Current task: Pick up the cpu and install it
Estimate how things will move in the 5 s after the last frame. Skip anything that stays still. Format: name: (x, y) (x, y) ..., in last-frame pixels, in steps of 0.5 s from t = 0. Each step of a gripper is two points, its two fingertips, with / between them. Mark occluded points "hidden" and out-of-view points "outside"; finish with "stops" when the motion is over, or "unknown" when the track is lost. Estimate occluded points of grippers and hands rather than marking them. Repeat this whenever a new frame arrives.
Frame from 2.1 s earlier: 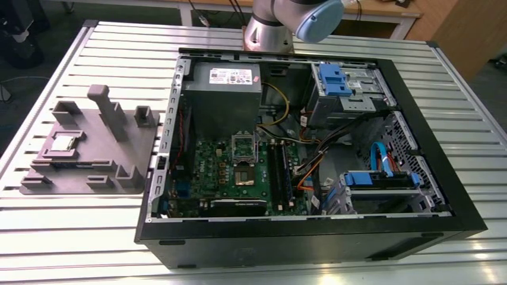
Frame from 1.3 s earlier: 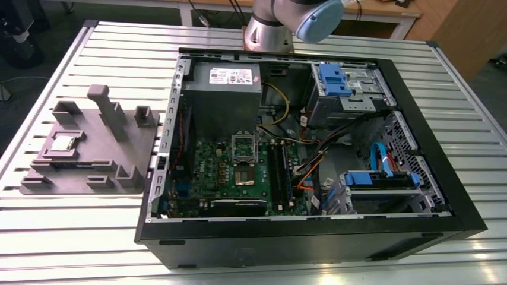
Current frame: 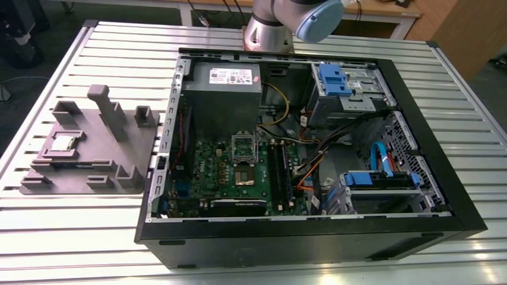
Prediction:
gripper: (32, 65)/outside (33, 66)/outside (34, 67)/outside (34, 67)/outside (35, 68)/outside (35, 69)/outside (36, 70)/outside (36, 71)/outside stops

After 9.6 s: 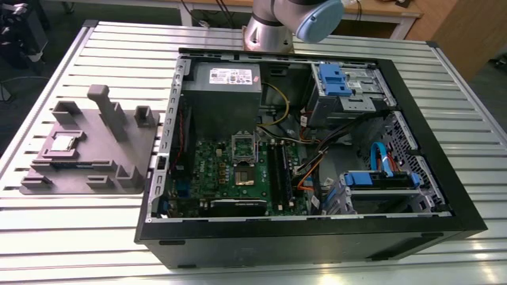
gripper: (44, 79)/(7, 80) (44, 80)/(8, 80) (45, 81)/(8, 81) (45, 81)/(9, 82) (46, 82)/(10, 82) (46, 83)/(10, 83) (47, 83)/(11, 84) (47, 85)/(11, 85) (48, 87)/(12, 88) stops

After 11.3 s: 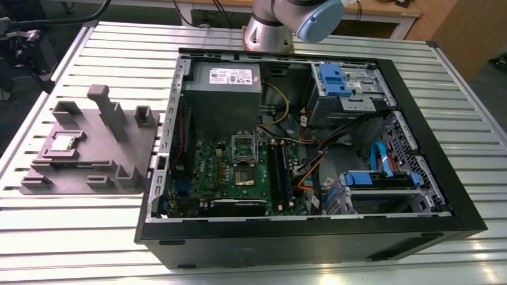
gripper: (53, 97)/(18, 97) (53, 97)/(18, 97) (53, 97)/(18, 98) (53, 97)/(18, 98) (52, 97)/(18, 98) (52, 97)/(17, 98) (53, 97)/(18, 98) (53, 98)/(18, 99) (54, 102)/(19, 103) (55, 106)/(22, 107) (58, 111)/(25, 111)

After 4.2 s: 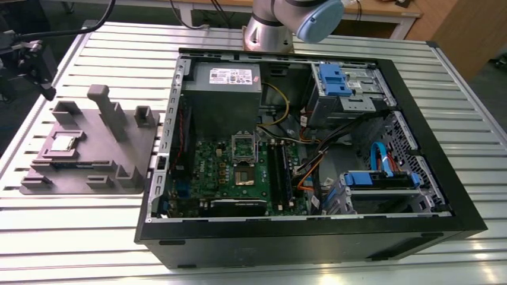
gripper: (54, 104)/(20, 105) (56, 108)/(23, 109) (59, 112)/(26, 112) (60, 116)/(28, 115) (61, 119)/(30, 119) (64, 123)/(33, 122) (66, 126)/(36, 125) (68, 128)/(38, 128) (70, 132)/(40, 131) (71, 135)/(42, 135) (73, 138)/(44, 138)

